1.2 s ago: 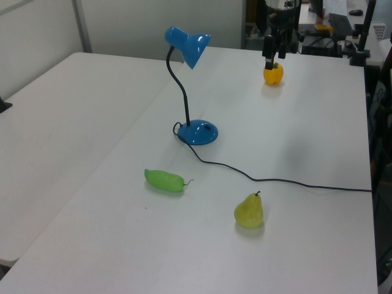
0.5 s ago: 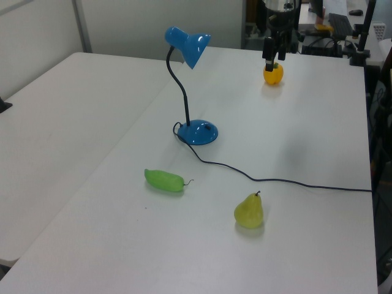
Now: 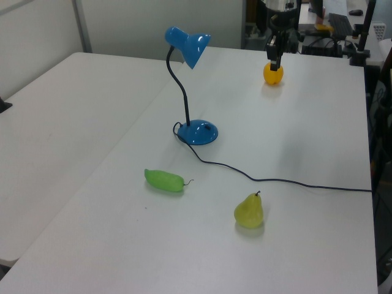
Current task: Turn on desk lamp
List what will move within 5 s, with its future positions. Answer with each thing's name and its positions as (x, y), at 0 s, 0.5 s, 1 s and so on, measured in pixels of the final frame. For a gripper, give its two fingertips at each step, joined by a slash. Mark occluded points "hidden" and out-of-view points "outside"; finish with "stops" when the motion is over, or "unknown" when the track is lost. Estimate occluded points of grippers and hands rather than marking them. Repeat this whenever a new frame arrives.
gripper: (277, 68)/(274, 72) (265, 70)/(264, 71) (249, 84)/(249, 84) (231, 98)/(231, 98) (217, 114)/(217, 114) (210, 121)/(210, 121) (208, 124)/(208, 124) (206, 125)/(206, 125) (205, 125)/(205, 125) (204, 125)/(204, 125) (203, 118)/(203, 118)

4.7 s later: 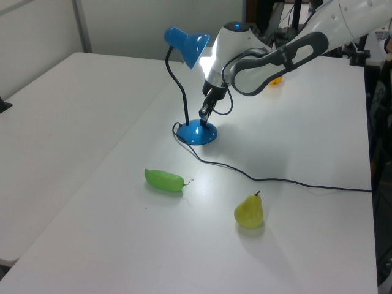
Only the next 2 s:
gripper: (203, 125)/(203, 125) (209, 106)/(209, 106) (235, 88)/(234, 89) (262, 67)/(255, 73) (278, 58)/(266, 67)

